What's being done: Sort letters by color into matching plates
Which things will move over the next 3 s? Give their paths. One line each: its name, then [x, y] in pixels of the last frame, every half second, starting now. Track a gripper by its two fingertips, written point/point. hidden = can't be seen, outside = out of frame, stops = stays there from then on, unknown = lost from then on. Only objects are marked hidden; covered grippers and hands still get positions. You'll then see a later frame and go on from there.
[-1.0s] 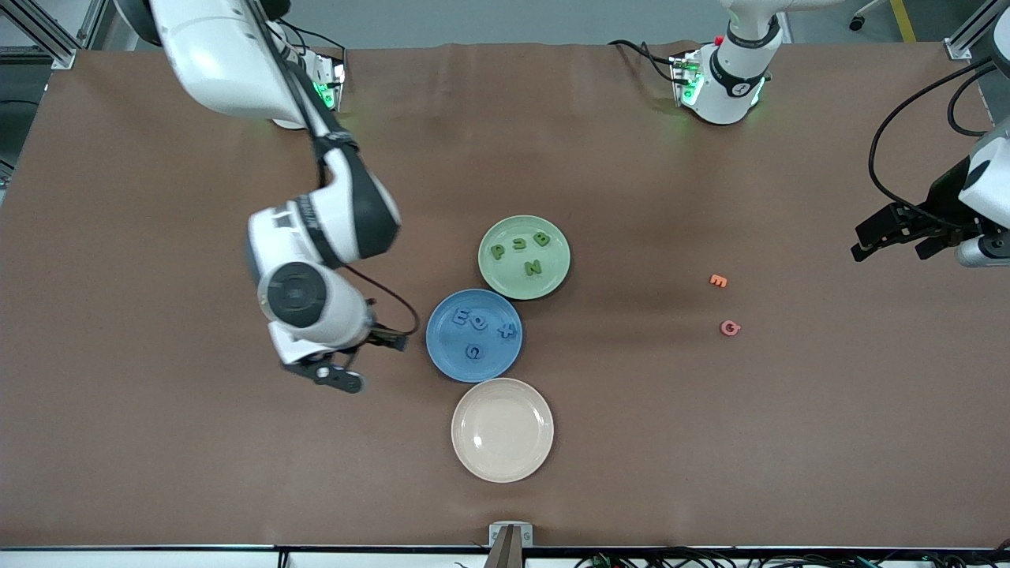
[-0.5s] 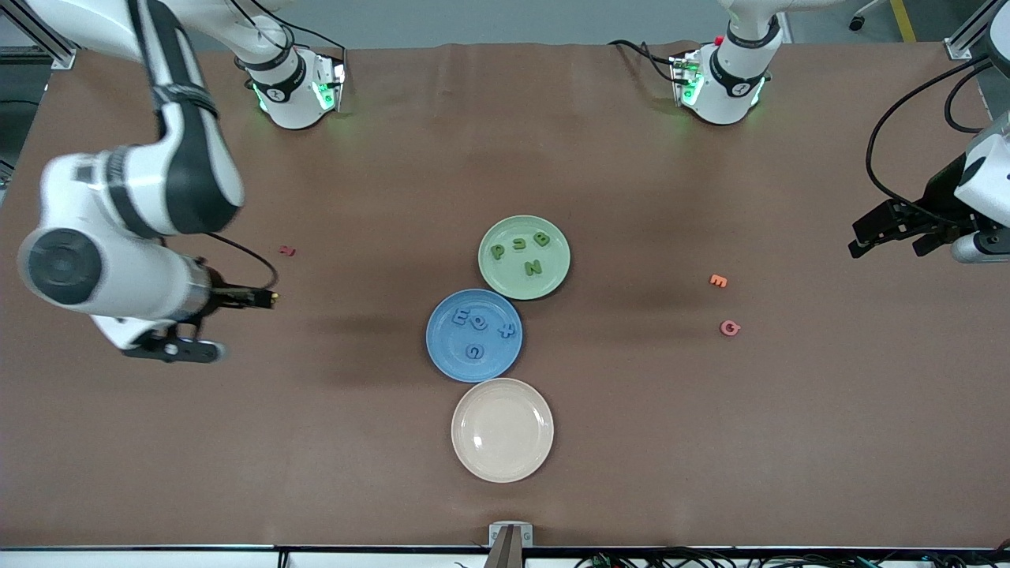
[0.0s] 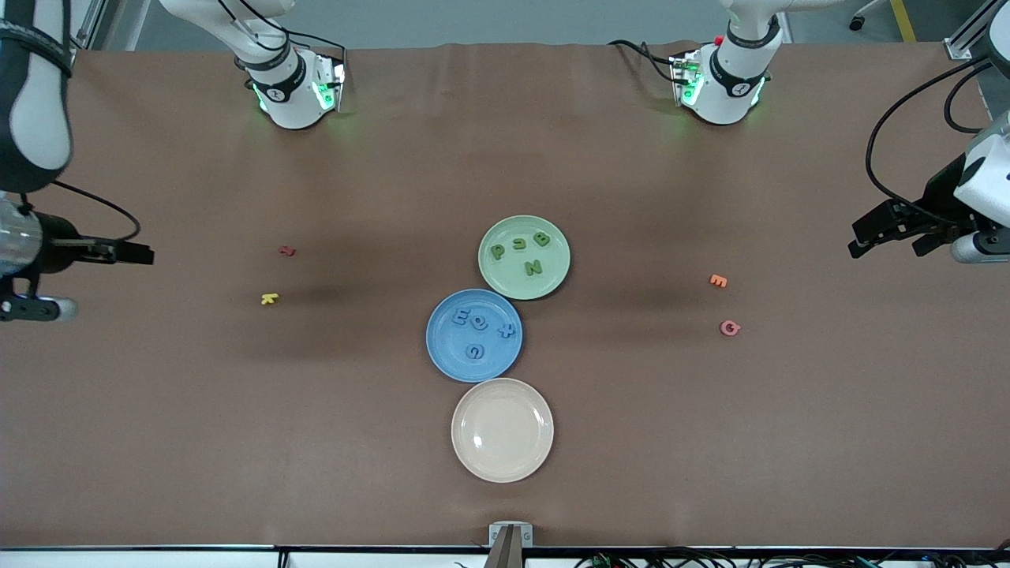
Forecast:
robot's left gripper: [854, 254]/[913, 252] [853, 254]/[912, 252] [851, 254]/[910, 252] [850, 254]/[909, 252] [856, 254]/[917, 252] [865, 240]/[927, 237] [869, 234]/[933, 232]
robot's right gripper: [93, 253]/[151, 257] [77, 245]/[136, 249] [69, 246]/[129, 251] [50, 221]/[113, 226] [38, 181]/[102, 186] stops

